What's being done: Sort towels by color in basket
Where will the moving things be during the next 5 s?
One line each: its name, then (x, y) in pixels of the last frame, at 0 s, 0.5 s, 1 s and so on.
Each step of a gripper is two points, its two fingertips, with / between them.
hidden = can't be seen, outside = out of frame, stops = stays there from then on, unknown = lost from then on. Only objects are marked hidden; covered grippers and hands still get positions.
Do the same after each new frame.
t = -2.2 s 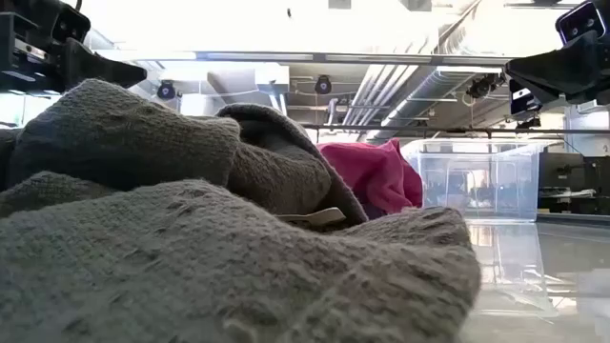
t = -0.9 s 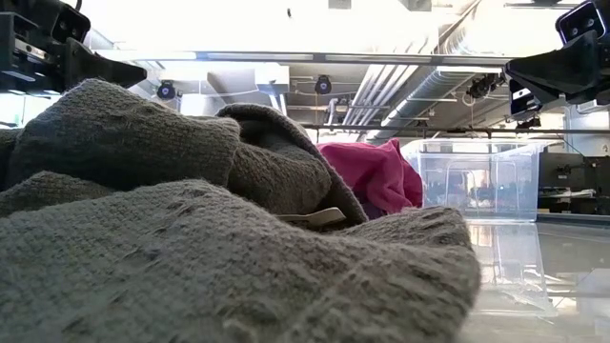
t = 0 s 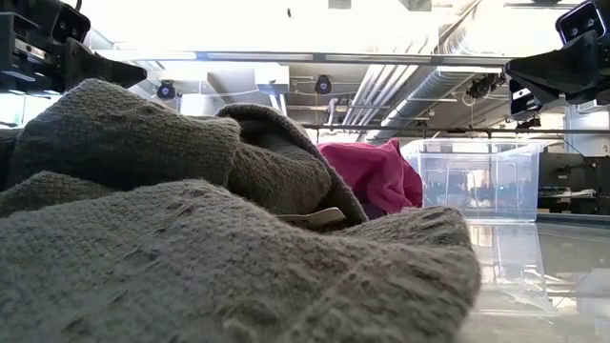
pink towel: (368, 179) (368, 179) (368, 179) (368, 179) (368, 179) (369, 180) (370, 180) (358, 126) (300, 53) (347, 57) (383, 108)
robot's left gripper: (145, 75)/(145, 75) (145, 75)/(145, 75) outside (227, 27)/(227, 27) (274, 72)/(277, 67) (317, 117)/(321, 108) (333, 164)/(340, 164) (337, 74)/(337, 74) outside outside outside
robot's right gripper: (509, 69)/(508, 69) (509, 69)/(508, 69) (509, 69)/(508, 69) (509, 69)/(508, 69) (509, 69)/(508, 69) (509, 69)/(508, 69) (509, 69)/(508, 70) (509, 69)/(508, 69) (509, 69)/(508, 70) (509, 69)/(508, 69) (493, 31)/(492, 31)

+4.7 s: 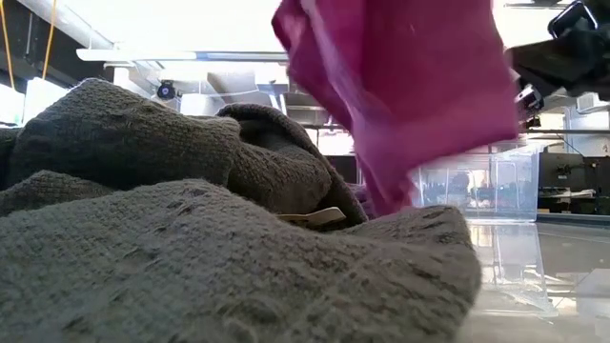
pink towel: (400, 76) (372, 129) (367, 152) (394, 143) (421, 133) (448, 124) (465, 59) (466, 114) (467, 168) (468, 180) (469, 182)
robot's left gripper: outside (349, 28)/(349, 28) (341, 73)/(341, 73) (325, 110)/(326, 110) (276, 105)/(279, 106) (286, 86)/(289, 86) (292, 76)/(295, 76) (292, 76)/(295, 77) (292, 75)/(295, 76) (293, 74)/(295, 74) (293, 71)/(295, 71)
robot's right gripper: (499, 55)/(499, 55) (474, 49)/(470, 53) (403, 77)/(398, 91) (360, 175)/(363, 175) (377, 217)/(378, 217) (425, 52)/(425, 52) (455, 11)/(455, 11) (447, 94)/(447, 93) (449, 140)/(452, 139) (455, 120)/(461, 120) (403, 81)/(404, 87)

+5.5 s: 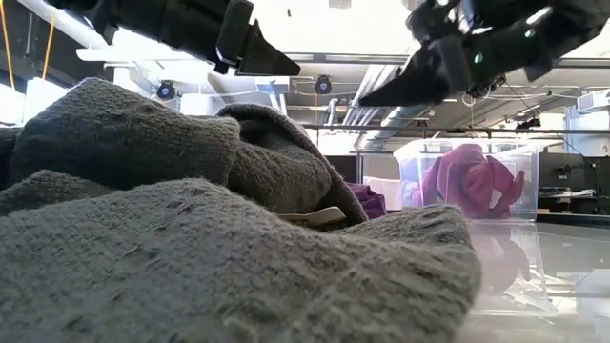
pink towel: (471, 183) (471, 183) (471, 183) (471, 183) (471, 183) (471, 183) (471, 183) (472, 192) (473, 198) stops
purple towel: (362, 203) (362, 203) (362, 203) (363, 203) (369, 205) (419, 134) (464, 103) (464, 137) (458, 165) stops
robot's left gripper: (293, 72)/(296, 71) (293, 74)/(295, 74) (289, 85)/(291, 84) (289, 87)/(291, 87) (288, 88)/(290, 88) (288, 82)/(290, 82) (289, 81)/(292, 82) (289, 81)/(292, 82) (289, 82)/(292, 82) (286, 90)/(288, 91) (271, 91)/(274, 93)
robot's right gripper: (357, 107)/(355, 108) (331, 174)/(332, 169) (336, 183)/(338, 176) (338, 205)/(345, 202) (356, 218)/(358, 217) (447, 86)/(448, 86) (487, 46)/(488, 46) (465, 134)/(467, 134) (467, 157)/(475, 157) (424, 105)/(432, 109) (375, 32)/(377, 46)

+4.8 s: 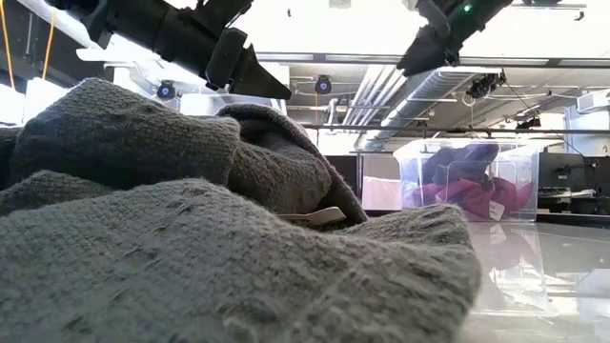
white towel: hidden hidden hidden hidden hidden hidden hidden (71, 43) (181, 70) (197, 97) (193, 108)
robot's left gripper: (285, 94)/(287, 95) (228, 54)/(232, 58) (195, 24)/(192, 20) outside outside outside outside outside outside (185, 79)/(185, 79) (192, 79)/(192, 76)
robot's right gripper: (394, 65)/(400, 72) (349, 26)/(348, 42) (314, 60)/(315, 72) (314, 59)/(313, 68) (313, 47)/(308, 55) (316, 57)/(311, 67) (321, 46)/(314, 59) (325, 44)/(318, 58) (361, 112)/(356, 118) (335, 115)/(336, 122) (245, 100)/(251, 104)

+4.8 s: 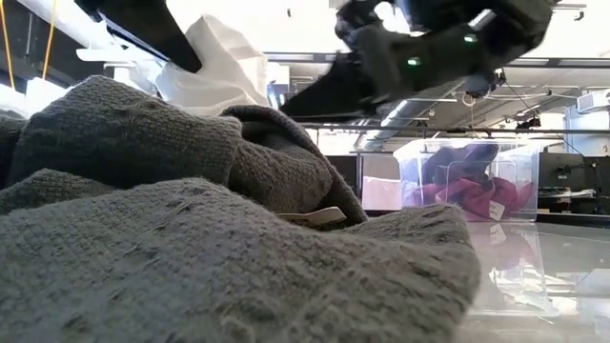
white towel: (200, 100) (184, 118) (175, 127) (165, 125) (138, 71) hidden hidden hidden hidden hidden hidden
robot's left gripper: (199, 70)/(199, 68) (170, 125)/(171, 127) (182, 126)/(185, 131) (174, 52)/(174, 58) (136, 106)/(141, 113) (144, 122)/(148, 128) (152, 108)/(158, 115) (154, 108)/(160, 115) (157, 100)/(164, 110) (161, 107)/(167, 117) (165, 103)/(171, 112)
robot's right gripper: (276, 108)/(279, 114) (238, 79)/(247, 85) (207, 140)/(218, 146) (209, 173)/(215, 176) (238, 5)/(238, 6) outside outside outside stops

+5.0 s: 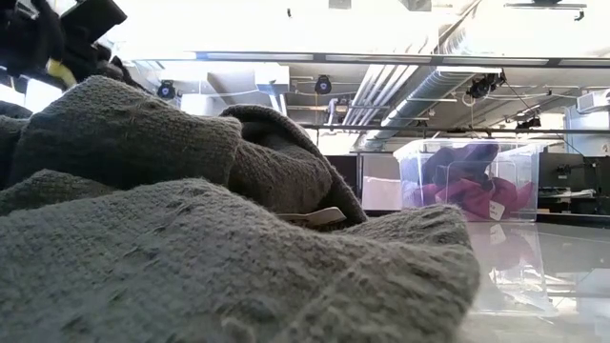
robot's left gripper: (165, 103)/(171, 112) (171, 99)/(177, 107) (171, 99)/(177, 107) (176, 94)/(181, 101) (191, 103)/(194, 109) (199, 105)/(208, 106) (201, 153)/(213, 152) (215, 144)/(225, 144) (224, 154)/(232, 154) (223, 198)/(229, 202) (248, 176)/(248, 177)
robot's right gripper: outside outside outside outside (457, 27)/(457, 37) (277, 94)/(286, 106) (251, 190)/(268, 197) (250, 198)/(264, 203) (249, 196)/(264, 201) (249, 196)/(264, 201) (270, 153)/(285, 155)

